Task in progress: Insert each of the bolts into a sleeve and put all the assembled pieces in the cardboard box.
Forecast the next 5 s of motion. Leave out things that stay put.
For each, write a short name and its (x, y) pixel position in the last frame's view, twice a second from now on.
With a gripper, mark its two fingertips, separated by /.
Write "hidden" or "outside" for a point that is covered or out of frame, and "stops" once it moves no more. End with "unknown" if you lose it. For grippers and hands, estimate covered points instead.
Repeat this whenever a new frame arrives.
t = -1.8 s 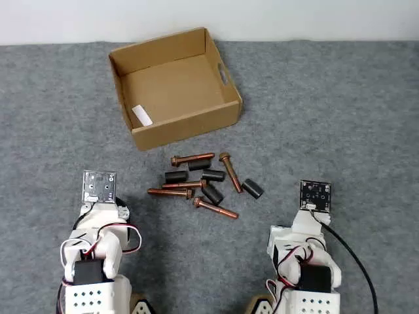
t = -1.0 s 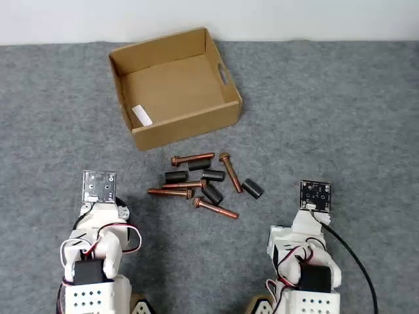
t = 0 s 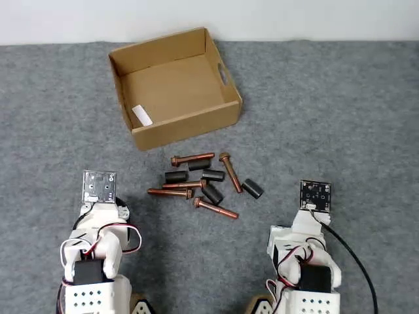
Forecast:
right gripper: (285, 228)/(291, 228) (285, 225)/(292, 225) (286, 217)/(294, 216) (271, 205)/(284, 199) (250, 198)/(266, 186) (247, 195)/(259, 184) (253, 192)/(263, 183) (274, 194)/(285, 185) (307, 202)/(320, 200) (316, 215)/(329, 218) (323, 226)/(335, 234)

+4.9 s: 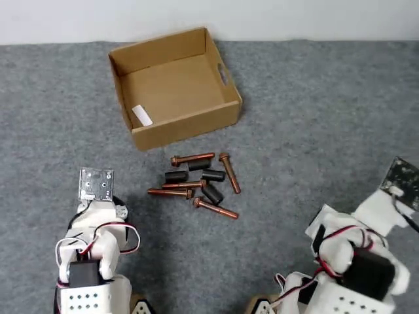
black sleeve: hidden hidden hidden (329, 221) (329, 220) (329, 220) (329, 220) (329, 220) (319, 213) (279, 205) (247, 204)
copper bolt: (170, 192) (170, 192) (170, 192) hidden hidden hidden hidden hidden hidden (150, 175) (159, 179)
left gripper: (112, 199)/(117, 200) (139, 189)/(144, 195) (163, 180)/(166, 193) (172, 182)/(173, 198) (180, 185)/(180, 198) (181, 187)/(182, 198) (182, 188)/(183, 199) (183, 185)/(184, 195) (167, 185)/(174, 194) (147, 179)/(160, 184) (149, 174)/(165, 177)
right gripper: (323, 226)/(335, 234) (322, 226)/(334, 233) (321, 224)/(334, 231) (321, 220)/(336, 227) (321, 220)/(336, 226) (321, 220)/(336, 226) (321, 220)/(336, 226) (321, 220)/(336, 226) (309, 213)/(326, 217) (270, 207)/(287, 207) (239, 208)/(255, 204)

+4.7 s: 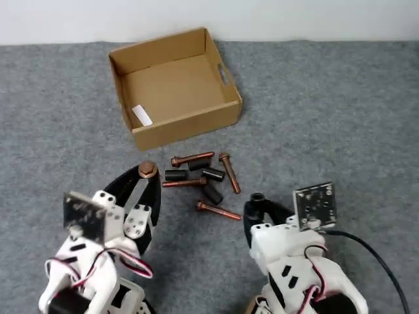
black sleeve: (257, 203) (240, 205) (222, 206) (207, 207) (207, 209) (206, 211) (213, 173) (220, 136) hidden hidden hidden
copper bolt: (150, 175) (166, 181) (181, 186) (195, 192) (199, 199) (203, 206) (211, 168) (220, 129) (217, 98) (207, 81) hidden
left gripper: (140, 171)/(156, 175) (155, 176)/(171, 179) (169, 180)/(185, 184) (182, 185)/(199, 190) (186, 192)/(210, 203) (191, 200)/(220, 215) (160, 197)/(180, 207) (130, 195)/(140, 198) (116, 194)/(122, 194) stops
right gripper: (249, 206)/(266, 204) (232, 209)/(248, 204) (215, 211)/(230, 203) (201, 214)/(215, 203) (202, 215)/(214, 201) (202, 216)/(213, 200) (207, 175)/(221, 165) (212, 134)/(228, 130) (209, 103)/(224, 100) (201, 87)/(214, 84) (206, 110)/(220, 105)

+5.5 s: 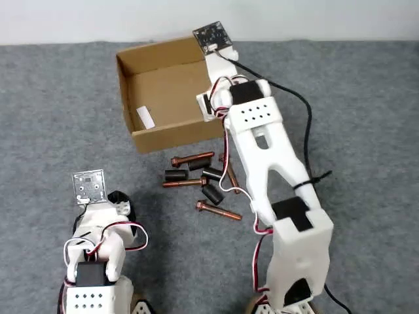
black sleeve: (212, 194) (212, 194) (212, 194) (212, 194) hidden hidden hidden hidden (319, 207) stops
left gripper: (113, 194)/(119, 193) (113, 194)/(119, 193) (113, 194)/(119, 193) (113, 194)/(119, 193) (113, 194)/(119, 193) (113, 194)/(119, 193) (123, 193)/(129, 194) (133, 193)/(139, 194) (143, 192)/(149, 195) (160, 184)/(167, 191) (178, 177)/(185, 187)
right gripper: (206, 111)/(228, 104) (219, 145)/(236, 137) (202, 192)/(219, 179) (206, 200)/(220, 188) (205, 193)/(217, 184) (230, 191)/(243, 184) (257, 195)/(271, 193) (283, 200)/(298, 202) (310, 204)/(326, 211) stops

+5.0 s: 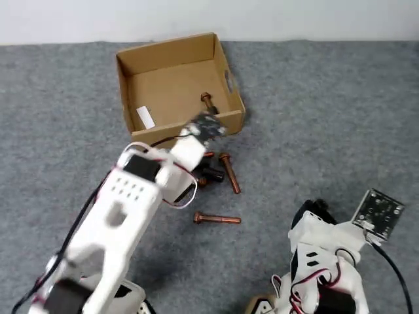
black sleeve: (319, 208) (319, 208) (319, 209) (315, 208) (309, 208) (292, 206) (261, 211) (222, 223) (210, 225) (206, 224) (203, 223)
copper bolt: (185, 183) (185, 183) (185, 183) hidden hidden hidden (180, 183) (176, 179) (180, 185) (186, 192) (191, 198)
left gripper: (178, 177)/(185, 187) (184, 177)/(189, 187) (191, 177)/(193, 188) (194, 179)/(197, 189) (196, 181)/(201, 190) (186, 193)/(193, 201) (173, 183)/(186, 188) (165, 173)/(181, 178) (168, 177)/(184, 181) (173, 183)/(189, 187) (178, 189)/(194, 192)
right gripper: (309, 205)/(325, 211) (309, 205)/(325, 212) (309, 205)/(325, 212) (305, 205)/(322, 211) (300, 205)/(316, 210) (282, 206)/(299, 208) (252, 213)/(269, 211) (214, 227)/(230, 218) (203, 230)/(217, 218) (199, 229)/(213, 217) (196, 229)/(209, 216)

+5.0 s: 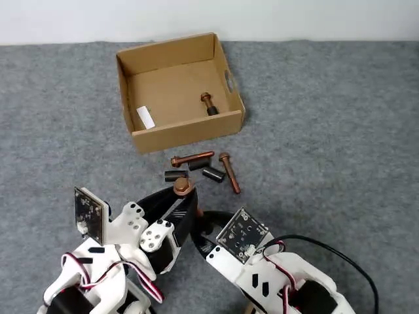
black sleeve: (203, 223) (206, 218) (204, 216) (203, 217) (202, 221) (204, 221) (209, 218) (241, 201) (249, 191) (220, 103) hidden
copper bolt: (191, 198) (187, 204) (188, 198) (188, 201) (192, 211) (201, 217) (209, 215) (242, 197) (250, 186) (221, 97) (199, 105)
left gripper: (178, 189)/(194, 192) (174, 195)/(190, 198) (174, 190)/(191, 192) (174, 193)/(191, 196) (181, 204)/(196, 210) (182, 209)/(201, 225) (165, 199)/(179, 210) (123, 191)/(130, 192) (120, 201)/(126, 201) stops
right gripper: (196, 229)/(209, 216) (199, 223)/(213, 211) (196, 221)/(211, 209) (195, 223)/(209, 211) (195, 226)/(209, 213) (197, 225)/(211, 212) (202, 222)/(217, 208) (232, 198)/(251, 192) (240, 188)/(259, 184) (210, 102)/(228, 99) (193, 111)/(208, 107)

